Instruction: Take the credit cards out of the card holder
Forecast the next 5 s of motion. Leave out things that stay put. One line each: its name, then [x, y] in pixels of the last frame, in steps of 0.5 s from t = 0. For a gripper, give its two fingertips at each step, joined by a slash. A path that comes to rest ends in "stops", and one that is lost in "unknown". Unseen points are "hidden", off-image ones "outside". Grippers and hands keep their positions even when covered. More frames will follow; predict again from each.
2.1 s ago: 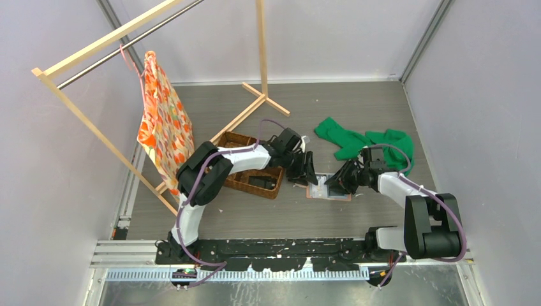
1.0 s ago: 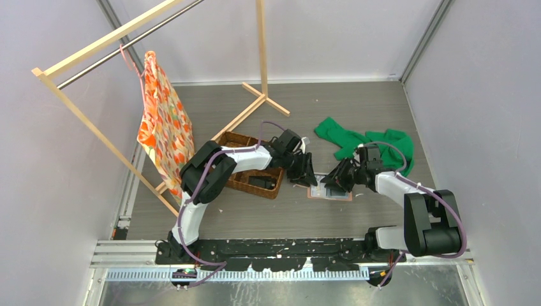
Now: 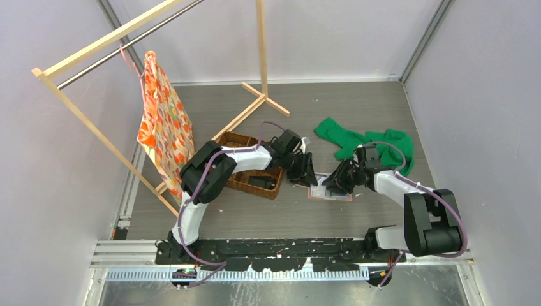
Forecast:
white credit card: [319, 186] [318, 185] [318, 184] [319, 183] [316, 183] [316, 183] [316, 183] [316, 184] [311, 173] [305, 162] [296, 148]
robot's left gripper: [310, 186]/[317, 184] [311, 186]/[315, 185] [312, 186]/[312, 186] [313, 184]/[313, 184] [311, 182]/[311, 182] [311, 182]/[312, 182] [312, 182]/[312, 182] [312, 183]/[315, 182] [313, 185]/[316, 184] [311, 184]/[312, 184] [294, 148]/[294, 148]
robot's right gripper: [323, 183]/[326, 187] [320, 183]/[323, 186] [318, 182]/[322, 186] [323, 181]/[327, 184] [323, 182]/[328, 185] [319, 176]/[327, 184] [320, 180]/[324, 184] [320, 180]/[324, 184] [320, 180]/[323, 184] [322, 175]/[330, 182] [332, 158]/[339, 166]

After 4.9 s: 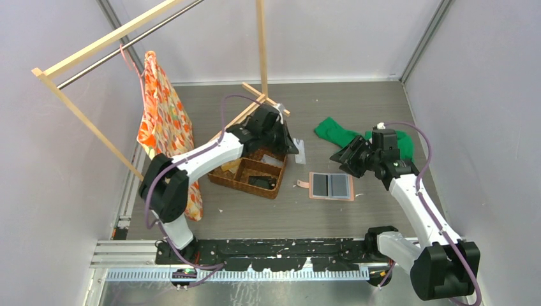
white credit card: [299, 151] [276, 147] [272, 160] [270, 161] [269, 162] hidden hidden hidden hidden hidden hidden
robot's left gripper: [297, 152]/[297, 152] [271, 143]/[271, 143] [260, 151]/[260, 150] [260, 153]/[260, 152] [258, 151]/[269, 140] [301, 165]/[311, 163] [319, 178]/[326, 177] [316, 182]/[322, 181] [320, 182]/[325, 181] [318, 184]/[324, 183] [320, 187]/[328, 185]
robot's right gripper: [332, 158]/[340, 166] [331, 160]/[339, 168] [331, 161]/[339, 169] [331, 163]/[339, 171] [331, 162]/[339, 171] [330, 171]/[337, 179] [328, 178]/[332, 183] [326, 181]/[330, 185] [328, 181]/[332, 185] [334, 179]/[339, 183] [344, 180]/[348, 184]

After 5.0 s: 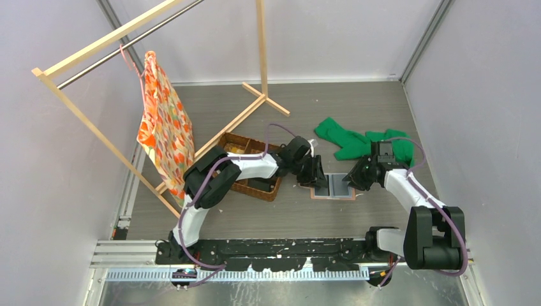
robot's left gripper: [320, 187]/[327, 186] [314, 180]/[321, 178] [315, 181]/[321, 179] [315, 181]/[321, 179] [306, 178]/[313, 176] [311, 176]/[318, 174] [308, 185]/[319, 184] [312, 185]/[322, 184] [315, 184]/[325, 184] stops
robot's right gripper: [344, 179]/[349, 183] [343, 178]/[349, 184] [338, 177]/[343, 183] [329, 174]/[333, 179] [322, 176]/[327, 181] [330, 175]/[334, 181] [345, 177]/[350, 183] [346, 180]/[350, 186] stops

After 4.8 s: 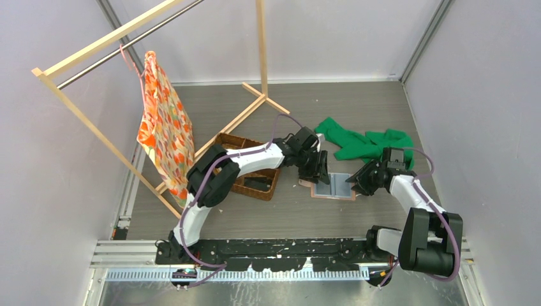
robot's right gripper: [347, 180]/[352, 187] [339, 177]/[343, 184] [344, 175]/[349, 182] [346, 177]/[352, 185] [344, 177]/[349, 185] [340, 175]/[344, 182] [334, 174]/[339, 181] [334, 170]/[339, 177] stops

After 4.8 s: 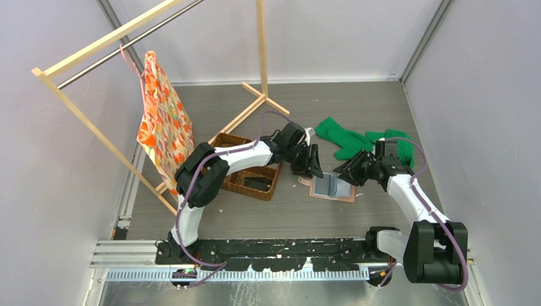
robot's left gripper: [313, 177]/[322, 176] [314, 177]/[323, 176] [314, 177]/[324, 176] [314, 177]/[324, 176] [314, 177]/[324, 176] [314, 177]/[324, 176] [315, 177]/[324, 177] [317, 180]/[325, 179] [320, 179]/[328, 179] [333, 178]/[341, 177] [346, 183]/[353, 182]
robot's right gripper: [335, 170]/[338, 175] [335, 172]/[336, 174] [334, 173]/[335, 174] [332, 172]/[336, 177] [334, 172]/[342, 181] [340, 174]/[351, 186] [347, 170]/[360, 182] [339, 176]/[343, 181] [340, 182]/[345, 188] [347, 180]/[352, 187] [360, 178]/[367, 187]

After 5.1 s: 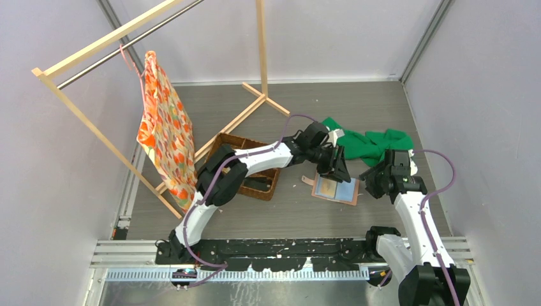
tan card holder: [335, 188] [335, 188] [335, 188] [339, 188] [342, 188] [342, 188] [343, 189] stops
robot's left gripper: [342, 181]/[350, 180] [318, 178]/[326, 177] [318, 182]/[326, 182] [327, 184]/[335, 184] [330, 181]/[339, 181] [314, 177]/[324, 178] [301, 173]/[312, 174] [302, 177]/[313, 178] [304, 177]/[314, 179] [307, 176]/[317, 177] [312, 178]/[323, 180]
robot's right gripper: [360, 178]/[367, 187] [352, 177]/[358, 186] [351, 179]/[357, 189] [352, 177]/[360, 189] [352, 178]/[360, 190] [332, 176]/[345, 187] [327, 182]/[347, 189] [330, 181]/[347, 187] [338, 181]/[346, 184] [354, 185]/[363, 190] [363, 187]/[374, 196]

